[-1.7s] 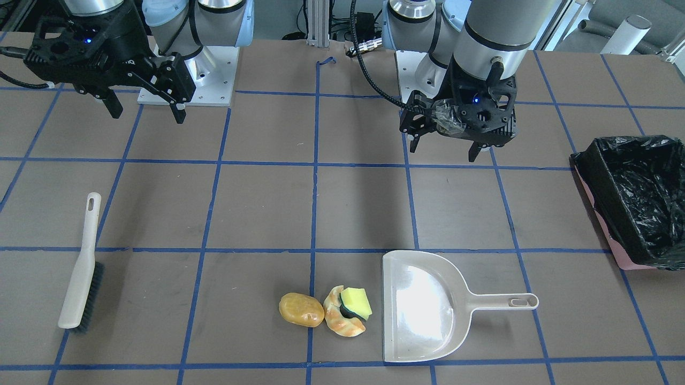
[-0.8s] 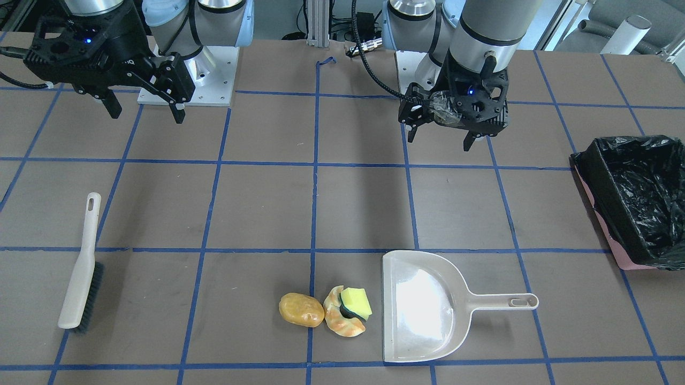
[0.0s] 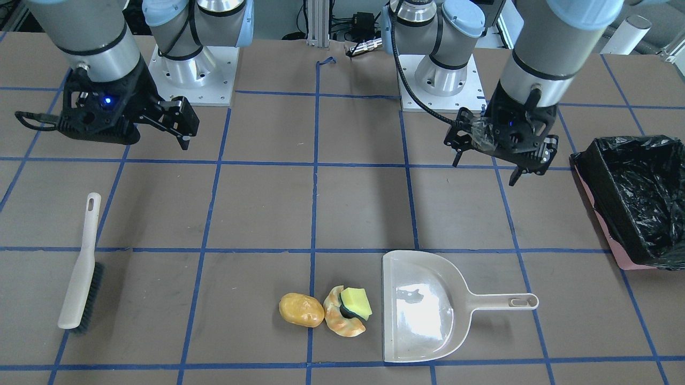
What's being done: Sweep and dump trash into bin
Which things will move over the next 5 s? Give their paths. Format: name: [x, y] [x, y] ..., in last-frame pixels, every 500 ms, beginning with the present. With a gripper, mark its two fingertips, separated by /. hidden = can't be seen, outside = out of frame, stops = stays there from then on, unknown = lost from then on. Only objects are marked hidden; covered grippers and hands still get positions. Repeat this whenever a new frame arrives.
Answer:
white hand brush: [82, 267] [82, 267] [82, 267] [82, 267] [82, 268] [81, 268] [79, 268] [119, 261] [163, 254] [218, 264] [273, 275]
robot's left gripper: [519, 204]/[473, 179] [525, 276]/[498, 236] [521, 321]/[507, 276] [522, 323]/[510, 278] [516, 317]/[506, 275] [512, 314]/[501, 277] [507, 306]/[501, 283] [505, 302]/[501, 286] stops
robot's right gripper: [180, 155]/[127, 151] [143, 170]/[94, 171] [109, 194]/[63, 197] [117, 206]/[75, 208] [111, 206]/[72, 207] [107, 207]/[78, 206] [100, 208]/[88, 208] [108, 205]/[95, 204] [179, 188]/[166, 187] [256, 191]/[244, 188] [300, 207]/[289, 205]

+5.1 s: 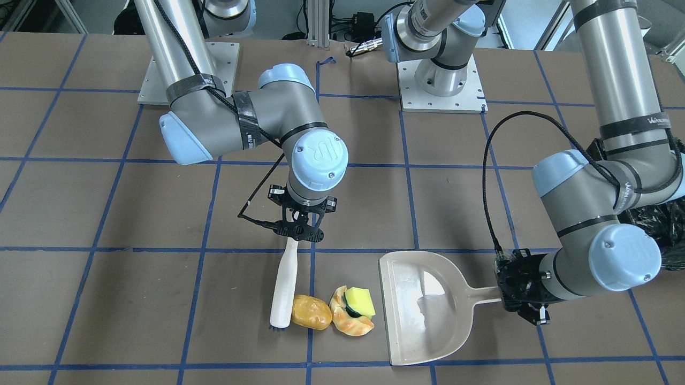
white hand brush: [286, 278] [316, 278] [347, 278] [378, 274] [410, 266] [390, 252] [360, 237] [307, 234] [214, 254] [121, 274] [60, 285]
white dustpan: [438, 305] [436, 305] [435, 305] [435, 305] [435, 305] [432, 306] [429, 306] [449, 299] [508, 276] [567, 254] [621, 226]
orange-brown potato: [310, 312] [339, 323] [367, 334] [390, 339] [406, 340] [407, 341] [405, 342] [429, 334] [498, 313] [567, 291] [626, 261]
curved croissant: [348, 314] [364, 310] [380, 305] [402, 303] [431, 303] [432, 303] [427, 303] [445, 295] [502, 273] [560, 251] [614, 225]
yellow-green sponge: [360, 302] [371, 293] [383, 285] [406, 282] [439, 283] [442, 284] [439, 285] [458, 278] [516, 256] [575, 235] [614, 220]
robot's left gripper: [506, 300]/[502, 284] [506, 299]/[502, 284] [505, 299]/[501, 284] [504, 299]/[500, 284] [505, 299]/[501, 284] [504, 298]/[500, 283] [500, 300]/[496, 285] [500, 304]/[495, 288] [542, 294]/[537, 278] [620, 268]/[614, 252] outside
robot's right gripper: [302, 209]/[291, 206] [313, 214]/[302, 212] [344, 216]/[333, 214] [387, 212]/[376, 211] [419, 206]/[408, 205] [417, 180]/[406, 179] [370, 157]/[358, 155] [252, 156]/[239, 156] [132, 178]/[117, 177] [84, 210]/[70, 210] [81, 216]/[67, 216]

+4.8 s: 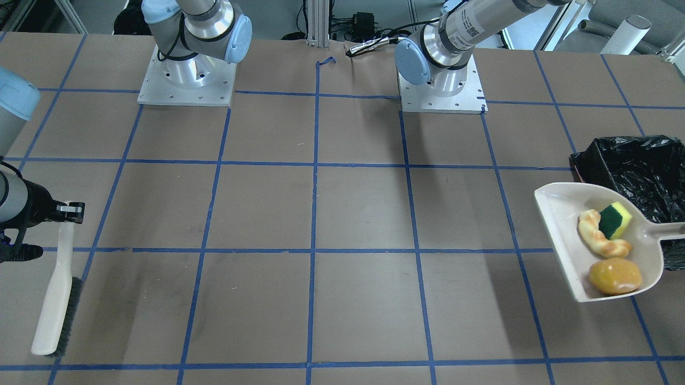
white hand brush: [58, 288] [64, 279] [71, 272] [72, 270] [74, 269] stops
white dustpan: [608, 238] [648, 200] [684, 164] [684, 170] [684, 175] stops
orange-brown potato: [614, 276] [651, 231] [684, 188] hidden hidden [683, 192] [679, 192] [674, 192] [669, 191] [633, 184] [625, 186]
curved croissant: [599, 236] [644, 199] [684, 165] hidden hidden hidden hidden hidden [679, 172] [632, 177] [623, 179]
yellow-green sponge: [614, 220] hidden hidden hidden hidden hidden hidden hidden hidden [642, 172] [641, 174]
robot's left gripper: [682, 240]/[675, 225] outside outside outside outside outside outside outside outside outside outside
robot's right gripper: [78, 218]/[64, 217] [89, 211]/[77, 211] [89, 209]/[76, 208] [88, 208]/[76, 208] [93, 207]/[81, 206] [95, 206]/[82, 206] [98, 207]/[78, 206] [88, 206]/[59, 205] [81, 166]/[36, 163] [129, 141]/[67, 137] [174, 134]/[112, 132]

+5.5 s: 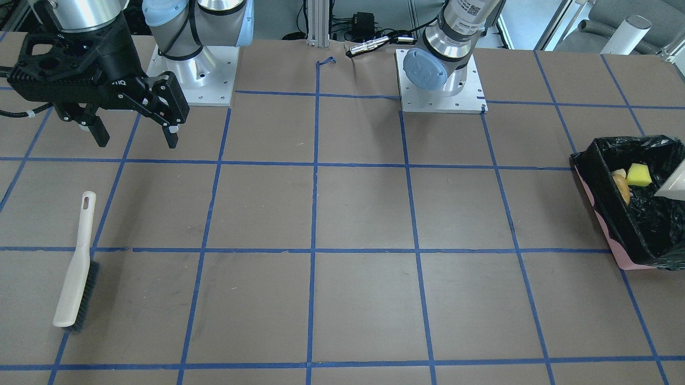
white dustpan: [684, 175] [684, 172] [684, 169] [684, 166] [684, 166] [684, 163] [684, 160] [679, 148] [664, 120] [608, 136] [557, 164]
robot's left gripper: outside outside outside outside outside outside outside outside outside outside [631, 179]/[628, 166]
robot's right gripper: [172, 145]/[108, 143] [193, 139]/[132, 139] [184, 121]/[123, 118] stops

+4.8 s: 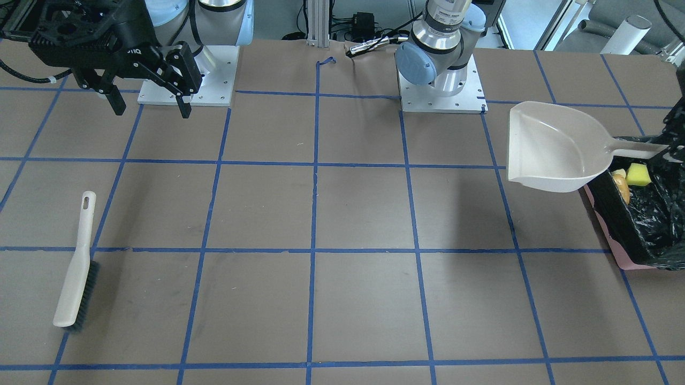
white dustpan: [569, 148] [531, 200] [493, 252] [455, 305] [450, 306] [447, 306] stops
robot's left gripper: [651, 163]/[649, 151] [591, 217]/[588, 202] [551, 266]/[548, 251] [527, 304]/[523, 288] [516, 306]/[513, 290] [513, 305]/[508, 285] [513, 299]/[493, 255] [525, 228]/[494, 183] [492, 174]/[450, 140] [480, 143]/[430, 125] [478, 132]/[427, 121]

